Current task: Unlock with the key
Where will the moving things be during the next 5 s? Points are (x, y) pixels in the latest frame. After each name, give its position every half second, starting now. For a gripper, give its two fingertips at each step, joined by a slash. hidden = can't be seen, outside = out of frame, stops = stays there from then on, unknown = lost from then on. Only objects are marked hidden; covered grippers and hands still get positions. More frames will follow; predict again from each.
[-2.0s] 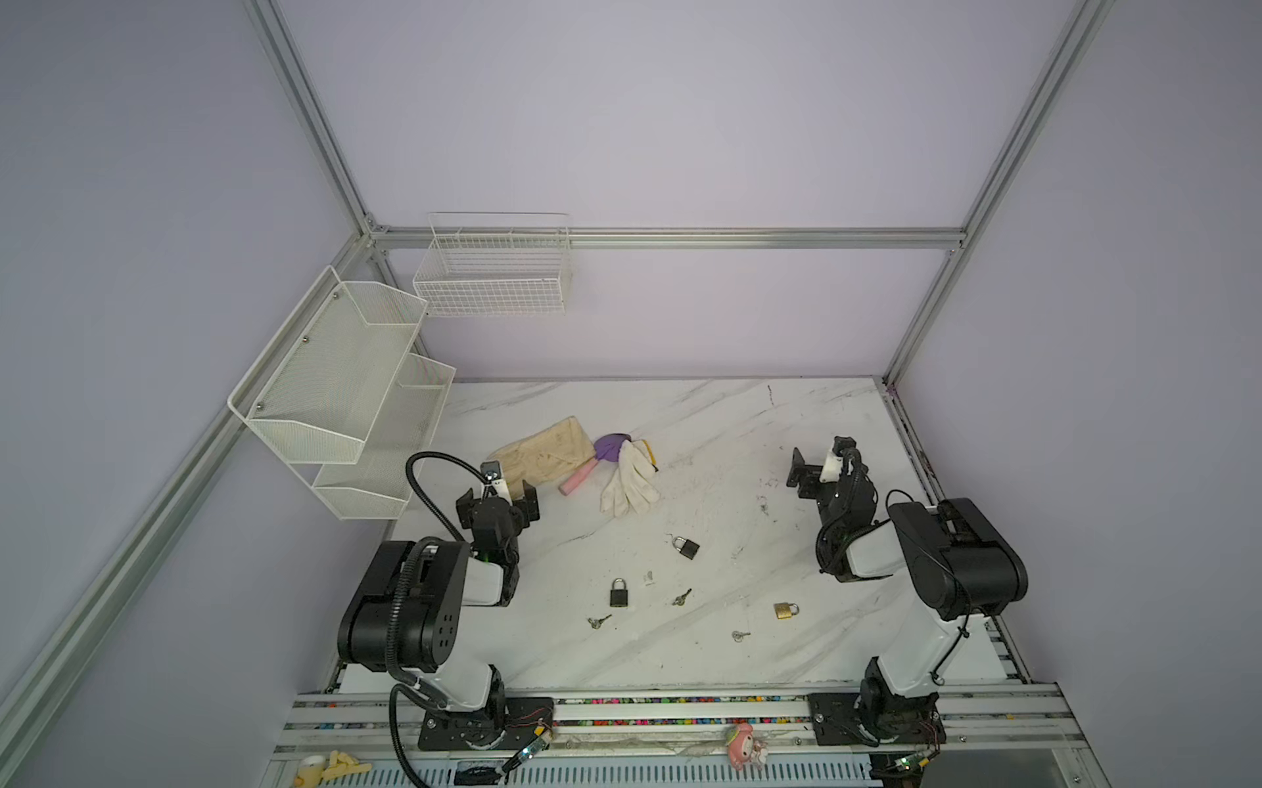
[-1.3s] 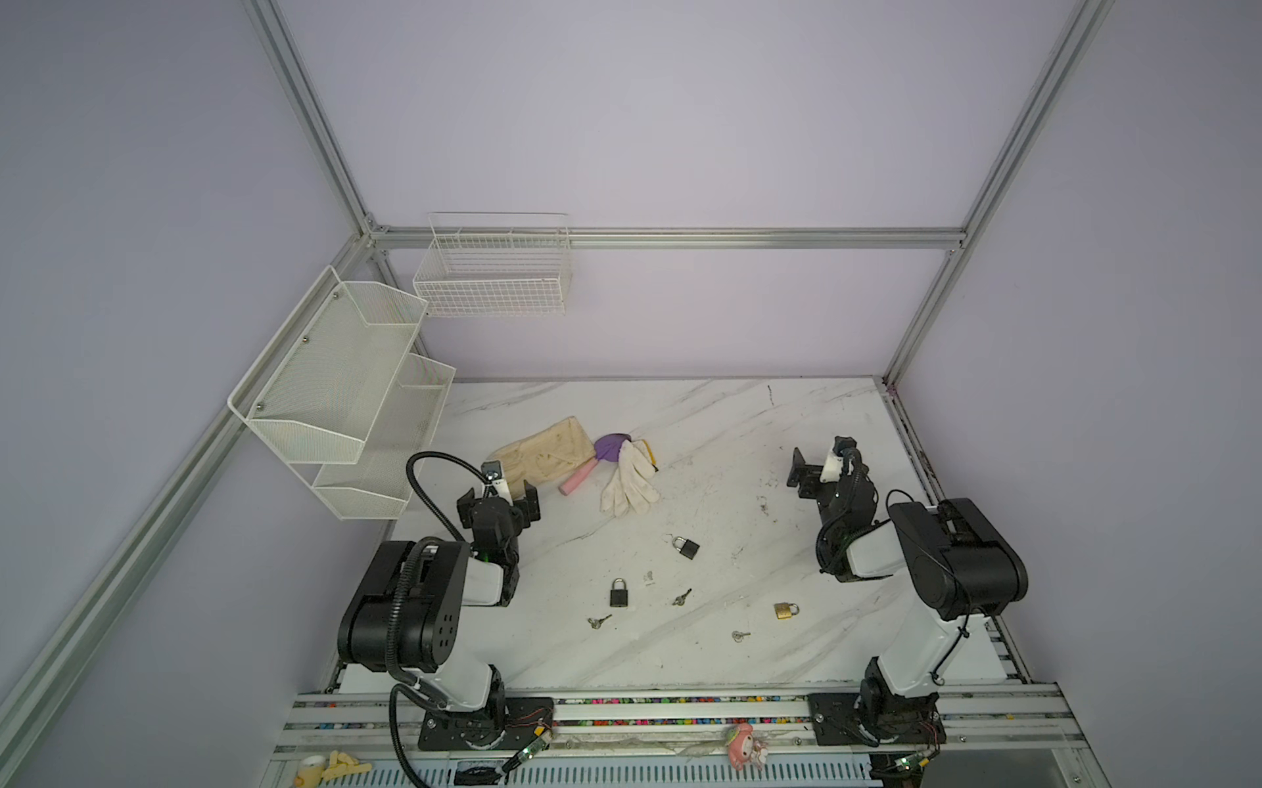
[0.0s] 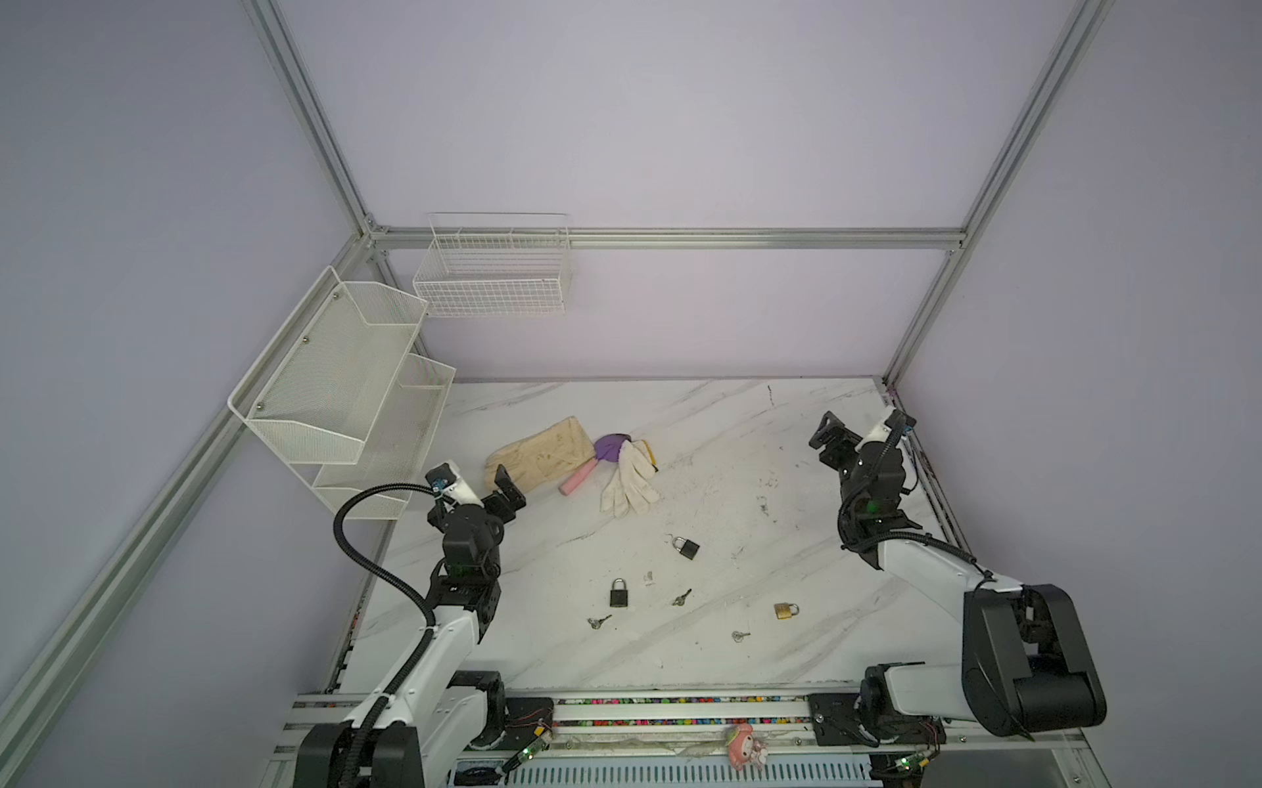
robot's left gripper: (453, 489)/(502, 467) (491, 506)/(531, 482) (565, 528)/(605, 517) (568, 544)/(608, 530) (575, 552)/(615, 538) (584, 553)/(626, 540) (592, 548)/(635, 537) (593, 543)/(636, 531) (597, 542)/(641, 531) (598, 541)/(641, 528) (605, 528)/(643, 513)
robot's right gripper: (829, 414)/(870, 437) (787, 440)/(824, 463) (689, 494)/(735, 498) (657, 573)/(706, 564) (664, 590)/(713, 579) (676, 600)/(725, 587) (695, 587)/(743, 576) (688, 590)/(711, 587) (694, 601)/(704, 600) (697, 597)/(700, 596) (686, 551)/(689, 550)

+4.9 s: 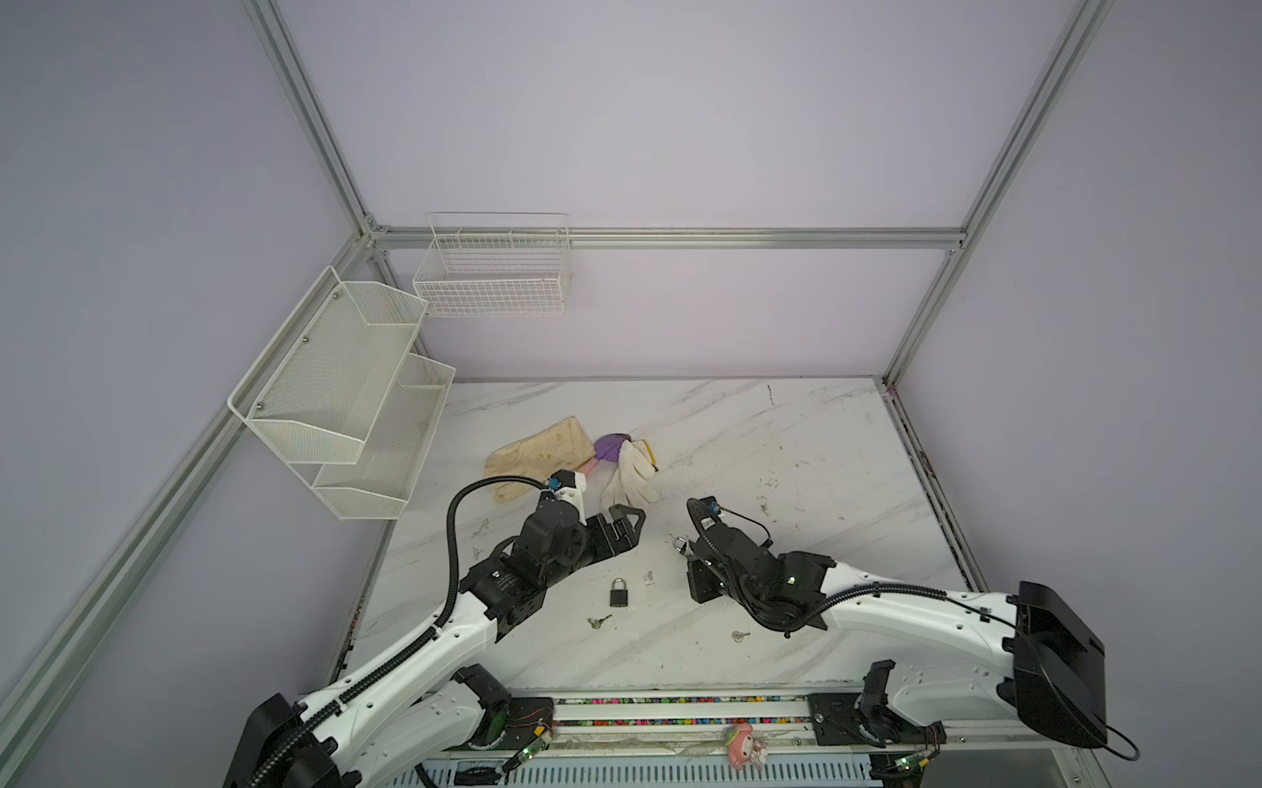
small dark key: hidden (661, 518) (658, 518) (658, 517) (664, 499) (676, 473) (682, 465) (682, 465) (683, 464) (707, 463) (736, 472)
robot's left gripper: (604, 529)/(643, 514) (630, 502)/(659, 494) (653, 500)/(664, 498) (662, 499)/(663, 499) (663, 480)/(664, 480) (678, 450)/(679, 450) (685, 447)/(686, 447) (685, 447)/(686, 447) (685, 445)/(686, 445) (656, 443)/(677, 446) (660, 544)/(690, 534)
robot's right gripper: (691, 562)/(694, 561) (671, 534)/(673, 531) (662, 530)/(665, 528) (660, 528)/(663, 525) (659, 528)/(680, 506) (691, 490)/(697, 478) (679, 478)/(681, 471) (679, 474)/(679, 470) (679, 470)/(679, 469) (705, 463)/(706, 463) (744, 500)/(747, 501)

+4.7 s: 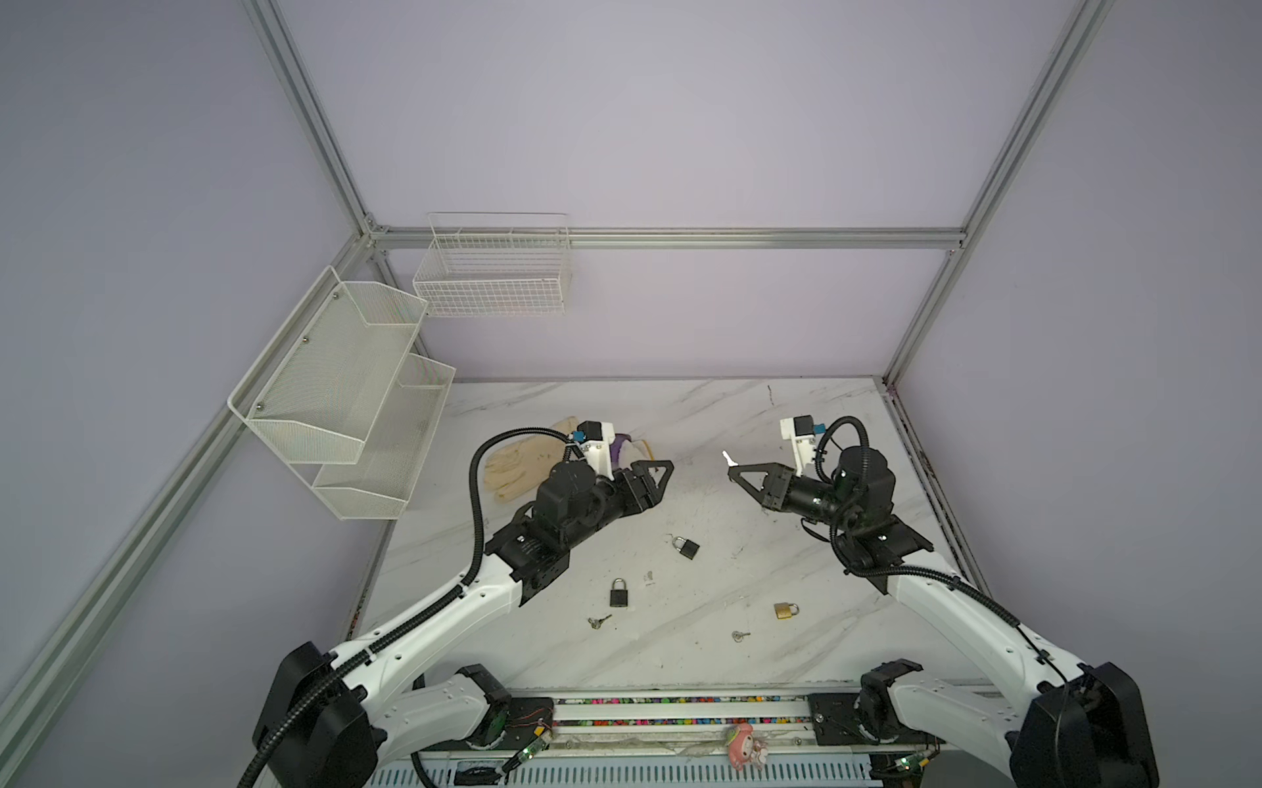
small dark key: (730, 463) (741, 479) (753, 494) (758, 505) (761, 513) (761, 515) (757, 518) (719, 527) (676, 529) (653, 520) (649, 516)
robot's left gripper: (648, 472)/(672, 464) (667, 563)/(698, 554) (678, 560)/(710, 552) (687, 547)/(716, 544) (687, 543)/(711, 545) (687, 543)/(705, 545) (689, 539)/(703, 539) (659, 501)/(671, 492) (639, 498)/(650, 487) stops
robot's right gripper: (729, 471)/(731, 471) (747, 509)/(749, 509) (757, 507)/(760, 508) (762, 512)/(764, 513) (763, 519)/(765, 520) (761, 522)/(763, 523) (766, 521)/(769, 522) (726, 532)/(728, 532) (663, 541)/(666, 541) (651, 524)/(654, 524) (650, 520)/(653, 521)

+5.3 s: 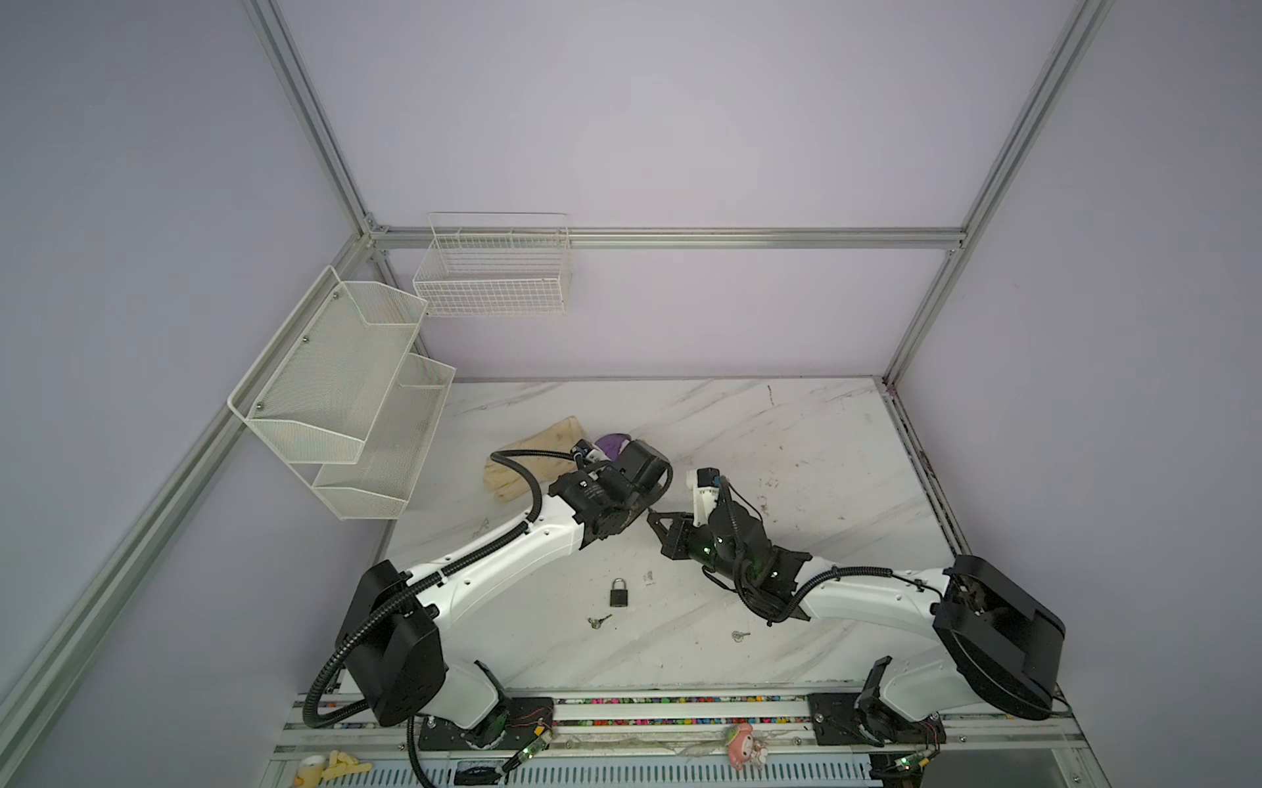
small dark key: (649, 512) (649, 508) (646, 508) (647, 507) (653, 504) hidden hidden (639, 494) (632, 492) stops
robot's left gripper: (632, 494)/(643, 484) (632, 493)/(643, 483) (629, 491)/(640, 481) (629, 491)/(641, 481) (632, 492)/(644, 482) (634, 491)/(645, 480) (633, 486)/(643, 475) (620, 490)/(626, 476) stops
robot's right gripper: (651, 516)/(654, 516) (651, 511)/(654, 511) (645, 508)/(648, 508) (648, 506)/(650, 506) (653, 504)/(656, 505) (655, 501)/(658, 501) (653, 492)/(656, 491) (642, 494)/(645, 493) (634, 490)/(637, 489) stops

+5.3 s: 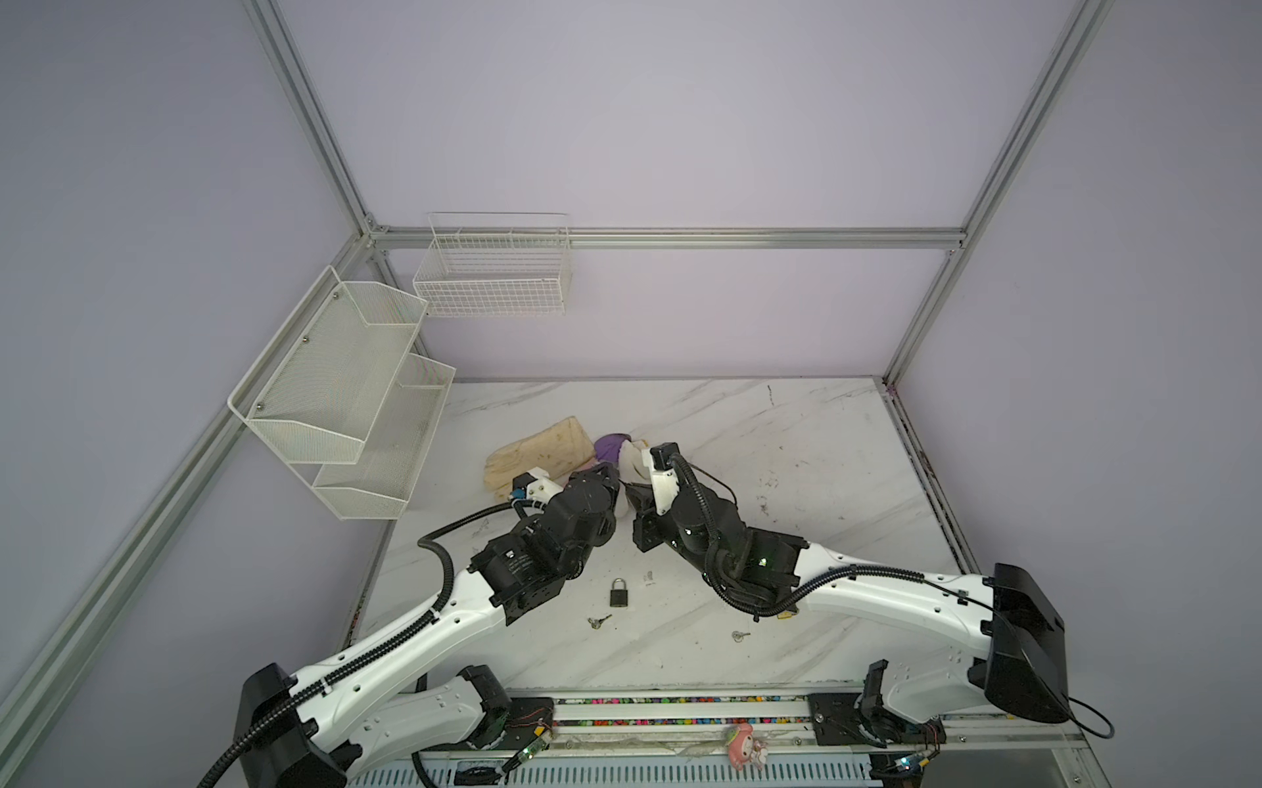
robot's right gripper: (624, 490)/(627, 489) (622, 504)/(625, 503) (635, 505)/(638, 504) (642, 510)/(645, 509) (643, 503)/(646, 502) (642, 506)/(645, 505) (642, 501)/(644, 500) (641, 499)/(644, 498) (640, 498)/(643, 497) (633, 499)/(636, 497) (630, 499)/(633, 498)

